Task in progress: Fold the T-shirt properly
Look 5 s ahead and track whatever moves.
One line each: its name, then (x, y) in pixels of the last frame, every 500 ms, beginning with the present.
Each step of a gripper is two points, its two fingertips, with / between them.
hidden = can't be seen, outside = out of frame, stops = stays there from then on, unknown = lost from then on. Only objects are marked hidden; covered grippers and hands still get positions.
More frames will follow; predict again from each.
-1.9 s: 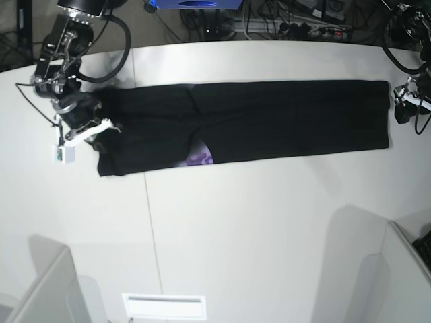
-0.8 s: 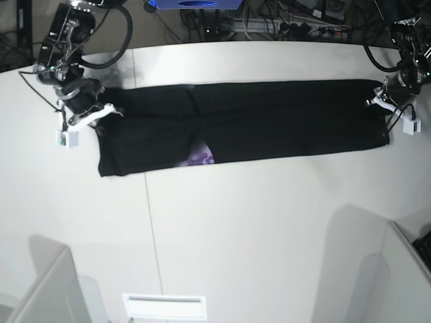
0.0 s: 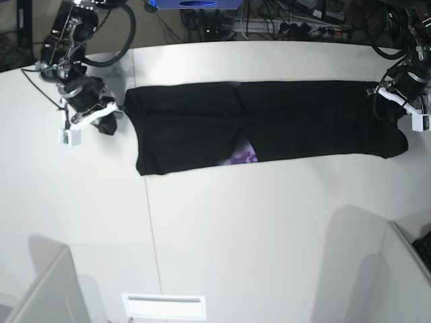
black printed T-shirt: (265, 123) (247, 124) (236, 124) (233, 124) stops
robot's left gripper: (383, 123)/(381, 123) (348, 123)/(346, 123) (303, 129)/(301, 128) (276, 129)/(274, 129) (269, 128)/(267, 128) (271, 129)/(269, 129) (270, 132)/(268, 132) (273, 133)/(265, 132) (242, 141)/(222, 136) (362, 129)/(361, 129) (367, 101)/(367, 101)
robot's right gripper: (108, 137)/(108, 137) (109, 137)/(108, 137) (108, 141)/(108, 141) (108, 140)/(108, 140) (108, 140)/(108, 140) (108, 140)/(108, 140) (108, 140)/(108, 140) (108, 143)/(108, 143) (108, 143)/(108, 143) (138, 150)/(116, 142) (145, 143)/(125, 135)

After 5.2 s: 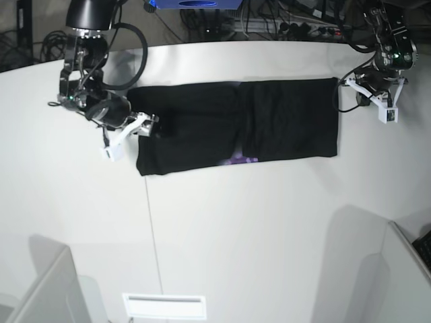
black printed T-shirt: (232, 124) (234, 126) (228, 129) (255, 128) (266, 127) (276, 126) (277, 124) stops
robot's left gripper: (359, 106)/(359, 106) (332, 112)/(332, 112) (311, 117)/(311, 117) (317, 116)/(317, 116) (316, 117)/(316, 117) (310, 117)/(310, 117) (308, 117)/(308, 117) (308, 117)/(308, 117) (314, 115)/(314, 115) (360, 94)/(360, 94) (386, 82)/(386, 82)
robot's right gripper: (166, 136)/(145, 131) (163, 137)/(160, 136) (161, 145)/(159, 145) (220, 150)/(218, 151) (252, 147)/(249, 148) (287, 142)/(284, 143) (294, 130)/(292, 131) (300, 129)/(298, 130) (298, 129)/(296, 130) (302, 129)/(300, 130) (304, 129)/(301, 130)

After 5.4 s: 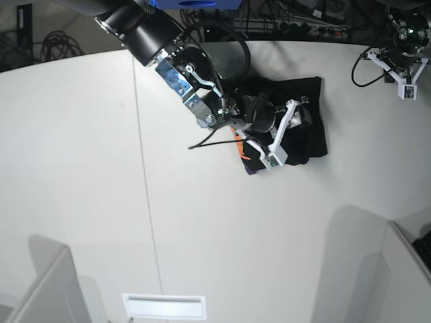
black printed T-shirt: (276, 122) (277, 120) (279, 118) (281, 116) (281, 116) (281, 116) (281, 116) (282, 116) (270, 123) (244, 127) (222, 123)
robot's left gripper: (386, 82)/(386, 82) (400, 82)/(400, 82) (406, 85)/(406, 85) (384, 83)/(384, 83) (378, 95)/(350, 95) (343, 112)/(317, 111) (317, 122)/(294, 120) (300, 119)/(296, 118) (286, 136)/(283, 131) (251, 146)/(250, 140) (222, 141)/(222, 135)
robot's right gripper: (308, 128)/(288, 135) (326, 107)/(307, 118) (347, 93)/(330, 111) (264, 164)/(264, 164) (236, 157)/(236, 157) (233, 151)/(232, 151) (215, 148)/(215, 148) (155, 126)/(155, 126) (125, 111)/(125, 111) (113, 111)/(113, 111) (88, 109)/(88, 109)

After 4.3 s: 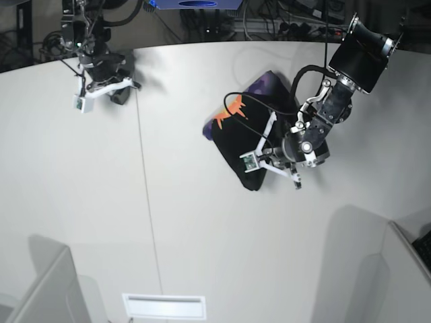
black printed T-shirt: (257, 128) (226, 125) (217, 120) (211, 118) (214, 125) (214, 130) stops
robot's left gripper: (269, 147)/(267, 141) (231, 145)/(232, 139) (209, 133)/(211, 127) (209, 139)/(211, 133) (209, 154)/(213, 137) (194, 221)/(191, 190) (261, 205)/(261, 204) (295, 133)/(295, 133) (287, 58)/(287, 58) outside outside
robot's right gripper: (120, 106)/(120, 106) (87, 112)/(87, 112) (88, 109)/(88, 109) (89, 111)/(89, 111) (88, 113)/(88, 113) (92, 111)/(92, 111) (91, 115)/(91, 115) (96, 103)/(96, 103) (84, 50)/(84, 50) outside outside

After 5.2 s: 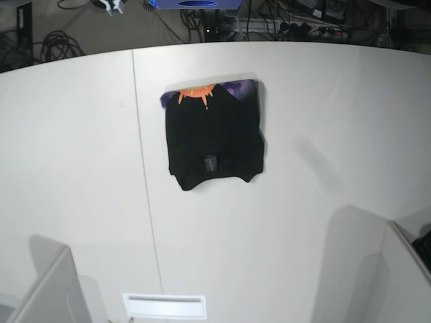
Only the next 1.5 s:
robot's left gripper: outside outside (261, 9)/(261, 9) (264, 13)/(264, 13)
robot's right gripper: outside outside outside (149, 3)/(149, 3)

